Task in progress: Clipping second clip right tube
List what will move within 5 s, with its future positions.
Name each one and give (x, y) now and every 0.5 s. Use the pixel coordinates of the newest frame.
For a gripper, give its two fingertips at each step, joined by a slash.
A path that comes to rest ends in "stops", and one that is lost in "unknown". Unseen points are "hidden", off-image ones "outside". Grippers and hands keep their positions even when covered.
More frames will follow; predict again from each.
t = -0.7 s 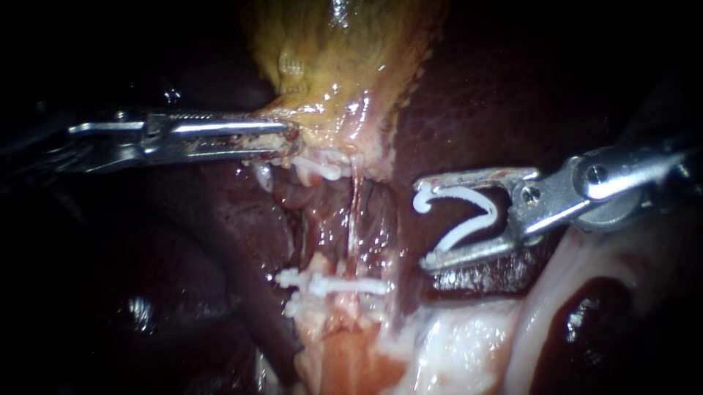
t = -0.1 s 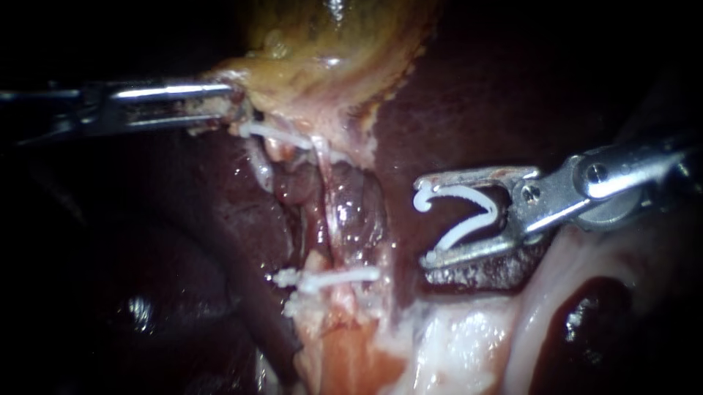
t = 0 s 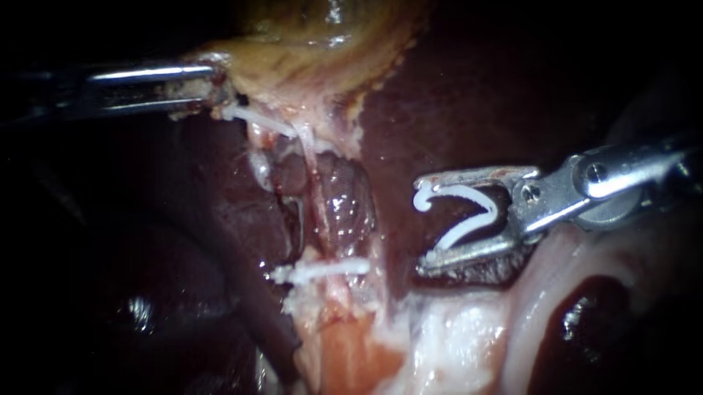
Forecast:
white surgical clip: (458, 216) (440, 217) (422, 217) (387, 228) (354, 243) (321, 258) (314, 277) (309, 284) (306, 284) stops
thin pink tube: (319, 204) (315, 202) (312, 201) (311, 201) (311, 199) (310, 198) (306, 206) (301, 211) stops
right gripper: (415, 183)/(417, 269) (399, 184)/(397, 266) (382, 184)/(376, 262) (350, 199)/(343, 272) (319, 217)/(311, 286) (287, 235)/(280, 300) (276, 253)/(271, 323) (268, 262)/(265, 330) (264, 265)/(263, 326) (260, 277)/(261, 316) (262, 284)/(264, 309)

